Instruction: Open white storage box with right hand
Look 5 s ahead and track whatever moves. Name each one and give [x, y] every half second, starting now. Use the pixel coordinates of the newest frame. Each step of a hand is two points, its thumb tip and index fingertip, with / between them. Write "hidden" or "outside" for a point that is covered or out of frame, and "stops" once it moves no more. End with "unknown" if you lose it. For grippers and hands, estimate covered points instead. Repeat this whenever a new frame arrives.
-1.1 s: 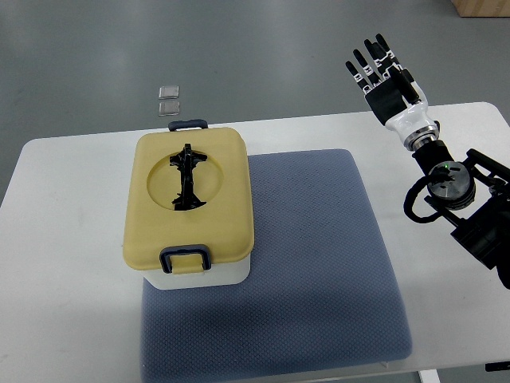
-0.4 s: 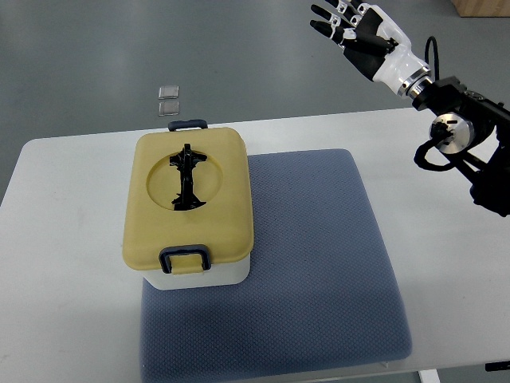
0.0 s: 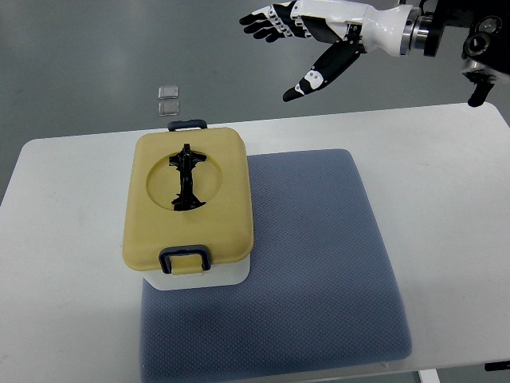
yellow box lid with black handle: [188, 196] [188, 196] [188, 196] [188, 196] [197, 191] [240, 166] [283, 141] [306, 170] [324, 212] [328, 230] [329, 231]
white and black robot hand: [284, 98]/[241, 22] [266, 149]/[200, 91] [238, 160]/[179, 103] [211, 173]/[154, 116] [200, 176]/[139, 125] [237, 141]/[193, 109] [275, 106]/[246, 94] [304, 138]/[282, 131] [331, 186]/[313, 180] [348, 215]/[318, 181] [411, 124]/[406, 71]
human hand on the right: outside outside outside outside outside outside outside outside [18, 3]/[22, 7] [107, 9]/[114, 13] [123, 15]/[130, 17]

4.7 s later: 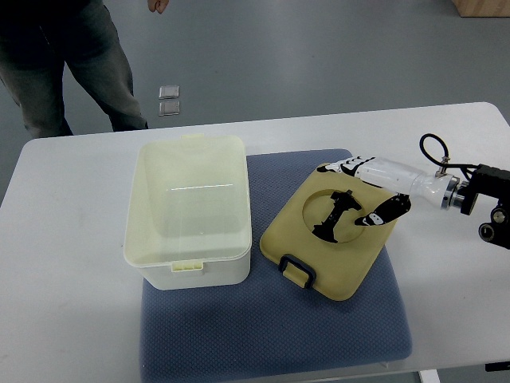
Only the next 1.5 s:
white and black robot hand: [355, 223]/[318, 169] [446, 60]/[463, 8] [471, 30]/[456, 0] [434, 70]/[422, 42]
human hand on the right: [151, 10]/[159, 12] [104, 18]/[111, 21] [101, 2]/[108, 4] outside

